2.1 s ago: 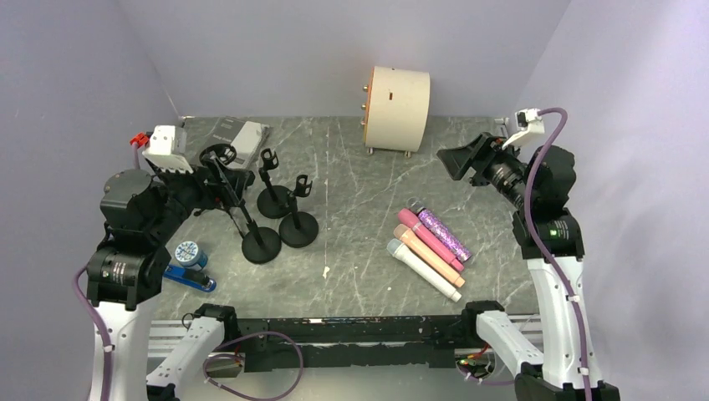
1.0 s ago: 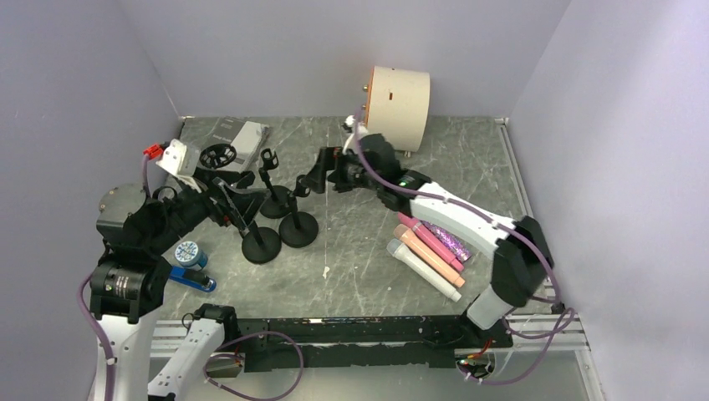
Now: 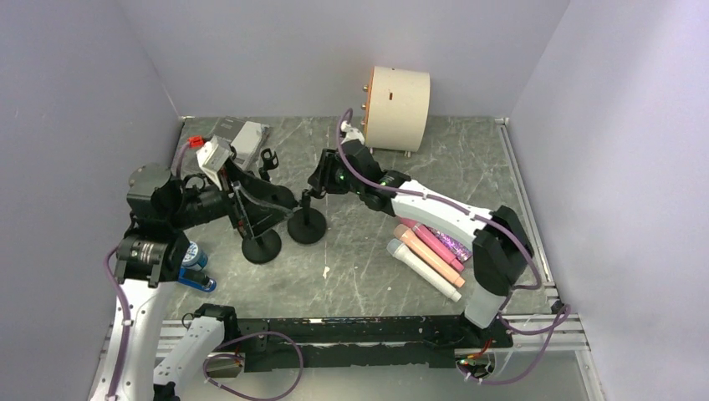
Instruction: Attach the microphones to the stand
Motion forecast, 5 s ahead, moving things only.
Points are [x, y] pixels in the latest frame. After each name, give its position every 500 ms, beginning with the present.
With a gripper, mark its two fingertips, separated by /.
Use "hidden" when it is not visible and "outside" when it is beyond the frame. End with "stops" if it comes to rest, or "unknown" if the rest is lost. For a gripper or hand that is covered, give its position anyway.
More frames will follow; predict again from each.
black round-base microphone stand: [308, 215] [330, 223] [339, 228] stops
white microphone: [423, 269] [423, 269] [423, 269] [423, 269] [422, 271] [414, 278] [405, 283] [392, 237] [375, 185] [363, 179] [354, 181]
robot's left gripper: [279, 188]/[292, 209] [295, 188]/[308, 200] [310, 190]/[326, 195] [315, 193]/[333, 200] [314, 193]/[332, 200] [310, 194]/[330, 200] [305, 194]/[326, 200] [299, 193]/[319, 205] [334, 186]/[345, 198] [358, 193]/[360, 201] [357, 197]/[358, 204]
robot's right gripper: [311, 179]/[322, 180] [340, 187]/[352, 189] [345, 180]/[367, 184] [396, 205]/[414, 207] [396, 253]/[415, 252] [392, 262]/[411, 259] [389, 266]/[401, 262] [372, 211]/[386, 211] [369, 158]/[383, 159] [346, 154]/[356, 154] [341, 167]/[355, 163]

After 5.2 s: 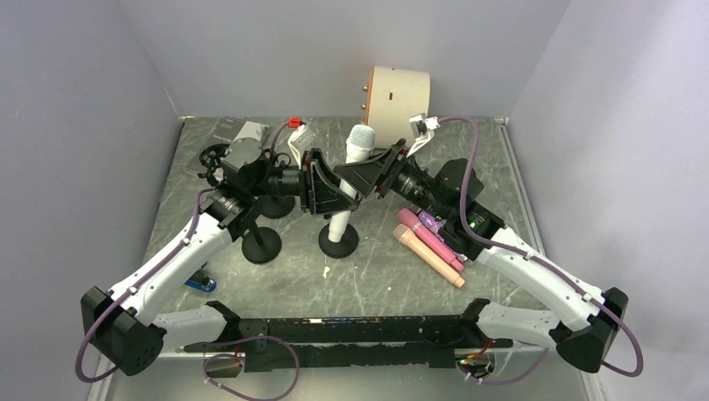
white microphone: [350, 182] [378, 173] [405, 164] [400, 173] [395, 176] [389, 175] [383, 174] [380, 178] [383, 183] stops
robot's left gripper: [358, 197]/[358, 204] [353, 191]/[359, 208] [332, 191]/[348, 208] [337, 208]/[347, 225] [342, 210]/[345, 215] [344, 214]/[345, 218] stops
robot's right gripper: [337, 165]/[346, 160] [343, 160]/[350, 157] [394, 146]/[406, 145] [391, 155]/[403, 153] [387, 153]/[399, 151] [379, 159]/[390, 155] [372, 156]/[383, 153] [370, 161]/[381, 158] [374, 170]/[384, 165] [383, 162]/[392, 164] [366, 175]/[376, 170]

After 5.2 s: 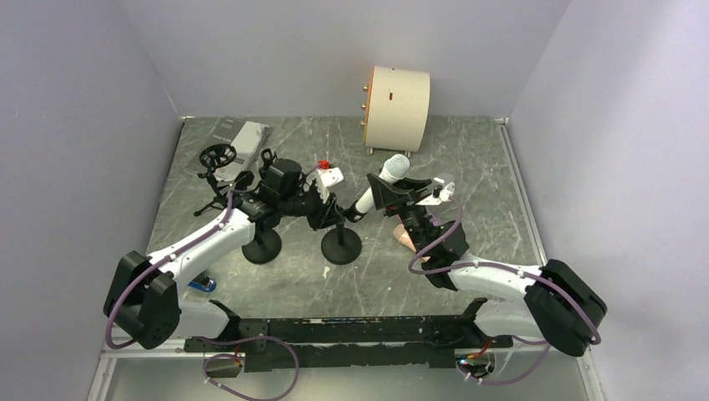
black round-base microphone stand: [342, 236] [342, 235] [342, 236] [341, 236] [343, 238] [347, 237] [344, 193] [332, 157] stops
white microphone: [379, 187] [377, 179] [372, 185] [366, 193] [369, 195] [370, 191] [370, 149] [343, 109] [341, 105] stops
robot's left gripper: [343, 216]/[345, 220] [343, 213]/[345, 218] [342, 216]/[344, 220] [343, 215]/[345, 219] [346, 216]/[348, 220] [347, 213]/[349, 217] [348, 177]/[352, 180] [332, 137]/[337, 139] [327, 132]/[335, 135] [317, 125]/[335, 131] [283, 107]/[317, 115]
robot's right gripper: [367, 176]/[376, 171] [367, 164]/[378, 165] [359, 173]/[369, 171] [352, 186]/[361, 184] [347, 194]/[366, 190] [364, 200]/[388, 199] [385, 203]/[408, 206] [386, 198]/[412, 202] [386, 196]/[412, 200] [383, 193]/[408, 197] [355, 197]/[382, 193]

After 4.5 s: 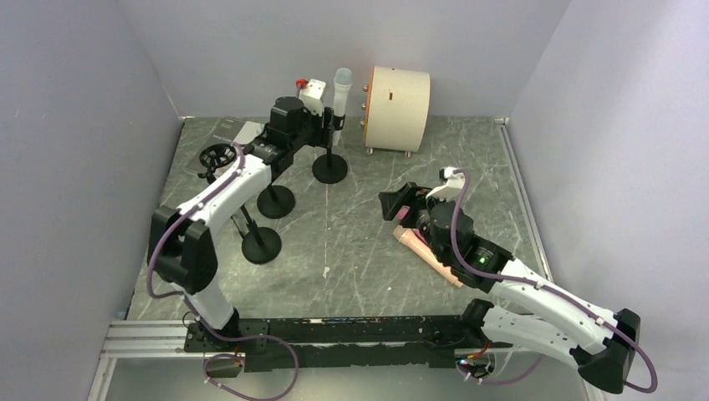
black round-base microphone stand: [274, 188] [274, 188] [274, 188] [274, 188] [274, 188] [282, 196] [312, 217] [328, 224] stops
robot's left gripper: [314, 123]/[333, 129] [278, 110]/[312, 119] [244, 147]/[281, 155] [223, 160]/[262, 164] [222, 163]/[261, 167] [227, 164]/[265, 169] [238, 166]/[272, 171] [275, 172]/[302, 183] [301, 184]/[321, 199] [315, 199]/[332, 213] [320, 203]/[336, 217]
robot's right gripper: [382, 192]/[407, 196] [348, 199]/[375, 194] [289, 169]/[316, 165] [261, 165]/[287, 161] [260, 161]/[274, 157] [278, 167]/[289, 164] [310, 187]/[321, 184] [328, 194]/[339, 192] [344, 169]/[367, 168] [394, 218]/[417, 218] [398, 241]/[418, 238]

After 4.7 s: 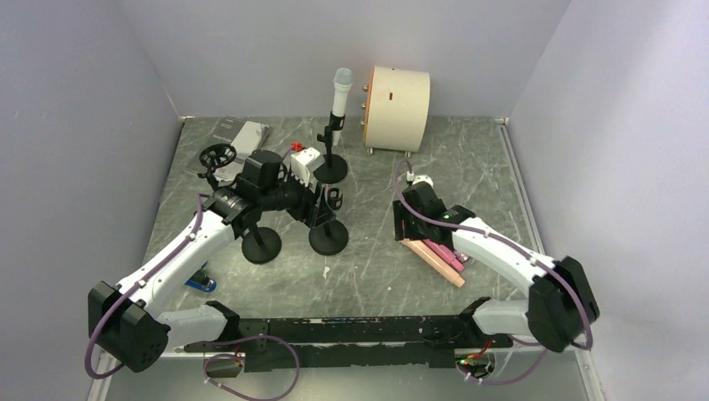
peach microphone: [429, 255] [425, 258] [420, 262] [413, 258] [404, 239] [394, 212] [386, 189] [377, 165] [368, 164] [360, 168] [356, 173]
robot's left gripper: [319, 202]/[335, 216] [319, 203]/[335, 217] [318, 204]/[335, 218] [318, 205]/[335, 219] [319, 202]/[332, 213] [326, 204]/[330, 208] [334, 210]/[336, 212] stops
robot's right gripper: [398, 232]/[419, 230] [395, 245]/[415, 240] [385, 250]/[405, 243] [387, 241]/[402, 235] [381, 217]/[397, 215] [381, 186]/[396, 184] [378, 156]/[392, 153] [374, 138]/[386, 133] [362, 136]/[372, 133] [352, 145]/[363, 140] [344, 155]/[354, 146]

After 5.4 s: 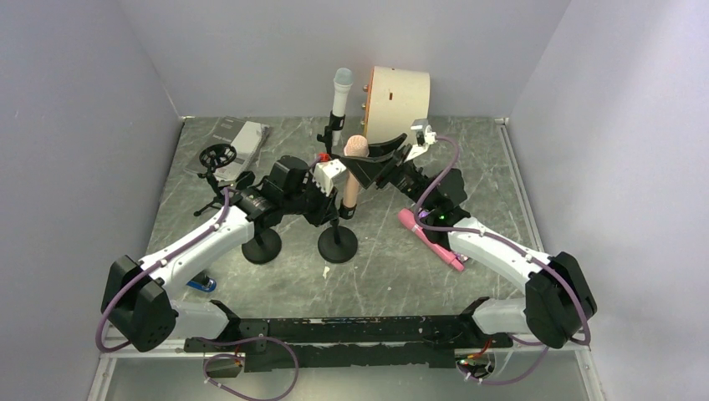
peach microphone: [353, 175] [363, 174] [368, 174] [363, 178] [362, 182] [358, 184] [354, 187] [353, 193] stops
robot's right gripper: [341, 158]/[350, 148] [361, 146]/[371, 147] [370, 146]/[379, 151] [357, 157]/[366, 155] [356, 161]/[364, 160] [353, 162]/[362, 163] [347, 167]/[356, 169] [344, 174]/[353, 175] [340, 192]/[356, 192] [362, 212]/[381, 212] [376, 215]/[395, 216]

